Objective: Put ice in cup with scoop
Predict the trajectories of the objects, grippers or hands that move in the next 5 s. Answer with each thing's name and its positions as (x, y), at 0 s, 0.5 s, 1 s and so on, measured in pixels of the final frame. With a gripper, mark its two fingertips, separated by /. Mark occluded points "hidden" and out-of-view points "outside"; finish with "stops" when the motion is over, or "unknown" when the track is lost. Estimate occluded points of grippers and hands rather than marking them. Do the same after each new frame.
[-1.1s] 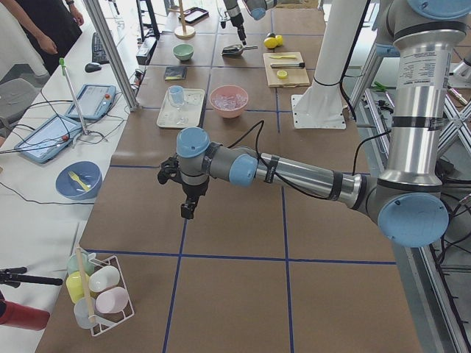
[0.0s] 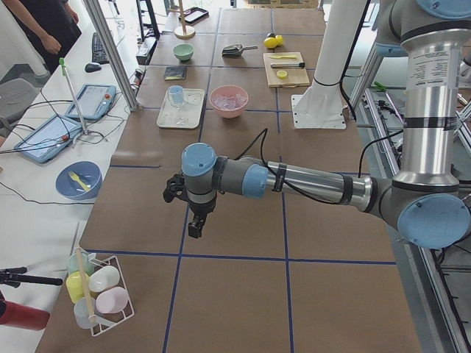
robot's left gripper: (199, 235)/(210, 213) (207, 260)/(216, 233) (206, 263)/(215, 236) (206, 263)/(215, 236) (206, 262)/(215, 235) (203, 261)/(210, 234) (198, 257)/(204, 230) (198, 254)/(204, 227) (196, 253)/(203, 226) (195, 263)/(203, 235) (198, 259)/(205, 233)

